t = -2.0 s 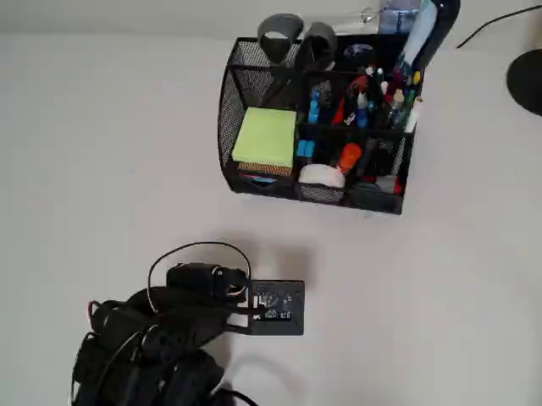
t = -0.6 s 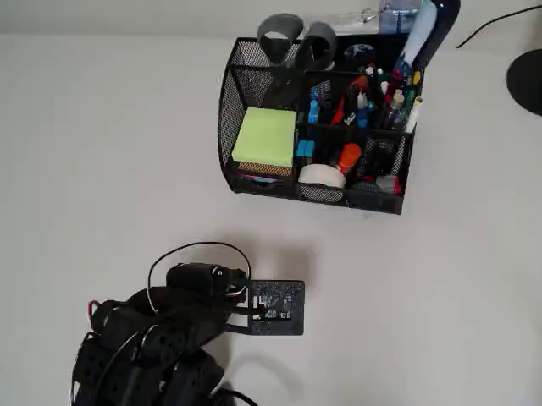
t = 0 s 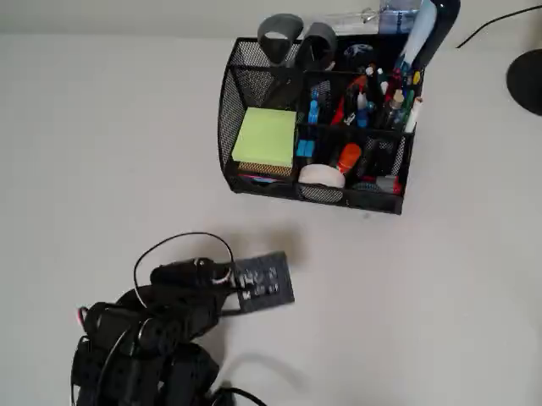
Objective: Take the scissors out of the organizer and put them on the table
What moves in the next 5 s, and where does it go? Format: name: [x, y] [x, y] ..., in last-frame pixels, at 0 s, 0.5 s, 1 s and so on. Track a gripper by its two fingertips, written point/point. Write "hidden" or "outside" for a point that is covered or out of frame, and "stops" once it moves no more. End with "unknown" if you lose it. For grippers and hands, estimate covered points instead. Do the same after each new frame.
grey-handled scissors: [290, 61] [290, 61] [290, 61] [290, 61] hidden hidden [203, 91] [209, 171] [237, 230] [290, 250] [288, 256]
black robot gripper: [227, 266]/[229, 275] [224, 137]/[240, 176] [295, 20]/[295, 58] [299, 25]/[296, 56] [300, 33]/[298, 49] [274, 10]/[274, 22] [215, 52]/[212, 68] [219, 154]/[212, 169] [274, 216]/[265, 227] [332, 245]/[323, 255] [335, 252]/[325, 261]

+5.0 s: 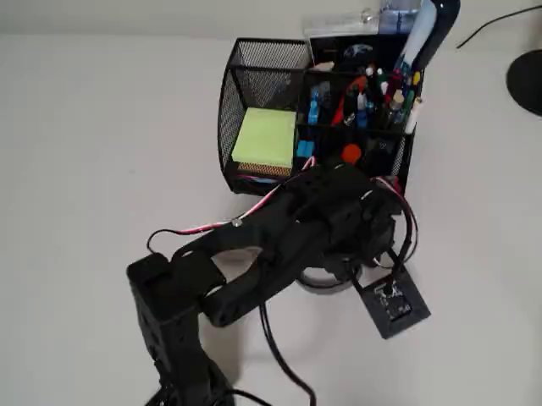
black robot gripper: [335, 252]/[325, 261] [347, 246]/[324, 263] [322, 201]/[300, 220] [229, 213]/[221, 230] [222, 248]/[221, 260] [245, 275]/[245, 283] stops

